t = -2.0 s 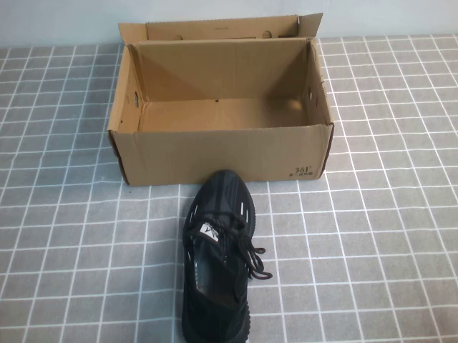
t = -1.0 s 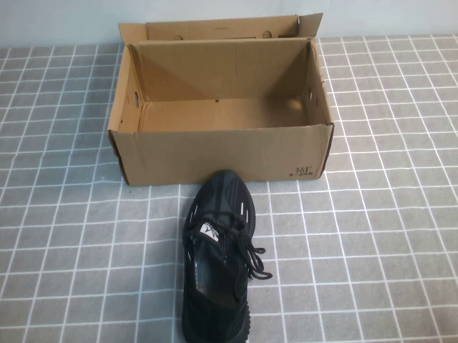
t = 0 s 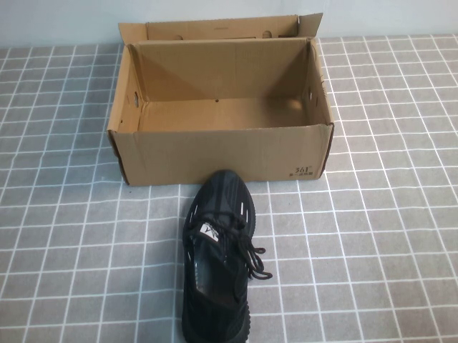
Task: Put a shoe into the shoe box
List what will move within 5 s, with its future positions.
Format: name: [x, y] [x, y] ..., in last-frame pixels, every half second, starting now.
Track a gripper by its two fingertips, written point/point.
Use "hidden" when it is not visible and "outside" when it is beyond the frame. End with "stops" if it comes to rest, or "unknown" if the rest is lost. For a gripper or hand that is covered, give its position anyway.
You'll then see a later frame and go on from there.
black sneaker: [218, 259] [218, 259] [218, 259] [218, 259] [218, 259] [218, 259] [218, 259] [217, 259] [216, 260] [247, 256] [251, 240]
robot's right gripper: outside outside [377, 217]/[377, 217] [217, 253]/[220, 247] [183, 229]/[201, 203] [206, 225]/[224, 199] [218, 233]/[233, 205] [203, 220]/[219, 193] [209, 221]/[215, 210] [231, 207]/[232, 206] [258, 152]/[258, 151]

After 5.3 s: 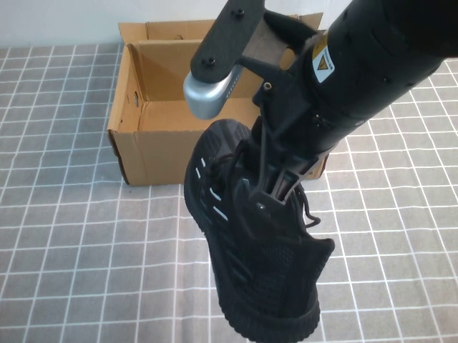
black sneaker: [254, 230] [241, 229] [229, 216] [230, 160] [224, 138] [217, 126] [220, 105] [228, 92] [230, 95] [230, 91] [233, 80]
robot's left gripper: outside outside outside [54, 213]/[54, 213] [129, 122]/[129, 122] [199, 124]/[208, 133] [185, 111]/[230, 146] [204, 109]/[248, 142] [184, 92]/[231, 123] [197, 97]/[244, 130] [217, 81]/[265, 112]
robot's right gripper: [256, 153]/[257, 152] [246, 152]/[246, 151] [234, 149]/[235, 148] [240, 83]/[241, 82] [226, 61]/[227, 60] [232, 46]/[233, 45] [235, 31]/[236, 31] [235, 25]/[236, 24] [246, 27]/[247, 27] [249, 15]/[250, 15] [242, 16]/[243, 16]

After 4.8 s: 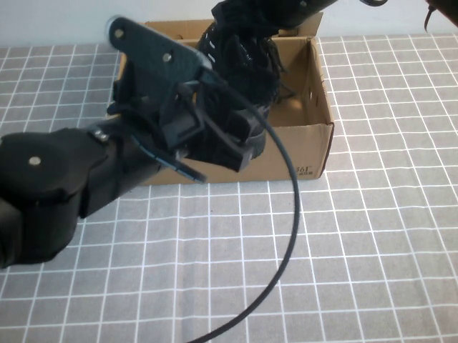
black sneaker: [233, 84] [235, 79] [239, 77] [247, 87] [239, 94] [208, 57] [217, 64] [226, 72] [229, 76] [230, 80] [228, 86]
robot's left gripper: [200, 81]/[249, 112] [193, 75]/[242, 101] [207, 84]/[227, 96] [217, 89]/[222, 93] [218, 102]/[222, 106] [171, 34]/[175, 38] [182, 37]/[184, 41] [192, 52]/[193, 56] [195, 66]/[196, 69] stops
robot's right gripper: [245, 15]/[246, 15] [241, 18]/[242, 17] [241, 23]/[242, 23] [251, 47]/[252, 46] [251, 55]/[278, 48] outside [360, 49]/[360, 49] [360, 52]/[360, 52] [360, 52]/[360, 52] [357, 53]/[357, 53] [353, 55]/[353, 55]

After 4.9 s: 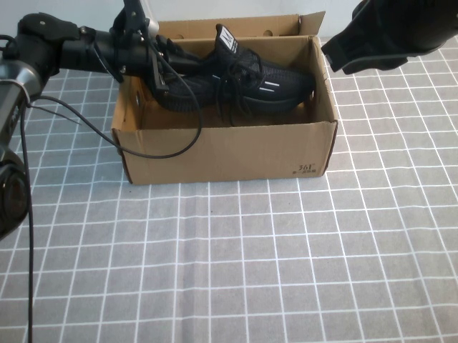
black sneaker: [230, 81] [220, 105] stops
robot's left gripper: [196, 66]/[197, 69] [192, 60]/[198, 74] [185, 56]/[192, 67] outside outside outside outside outside [19, 307]/[19, 307] [24, 310]/[24, 310] [24, 310]/[24, 310]
robot's right gripper: [353, 55]/[353, 55] [352, 56]/[352, 56] [353, 55]/[353, 55] [389, 26]/[389, 26] outside outside outside outside outside outside outside

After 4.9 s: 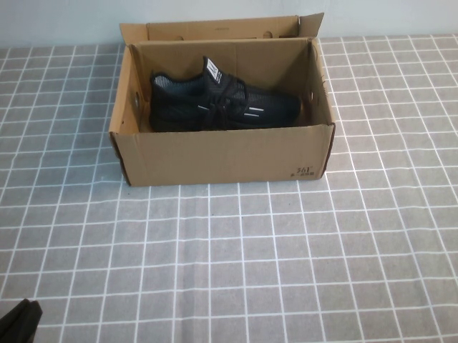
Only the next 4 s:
robot's left gripper: [24, 310]/[24, 310] [24, 310]/[24, 310] [24, 310]/[24, 310] [24, 310]/[24, 310] [22, 311]/[22, 311] outside outside stops

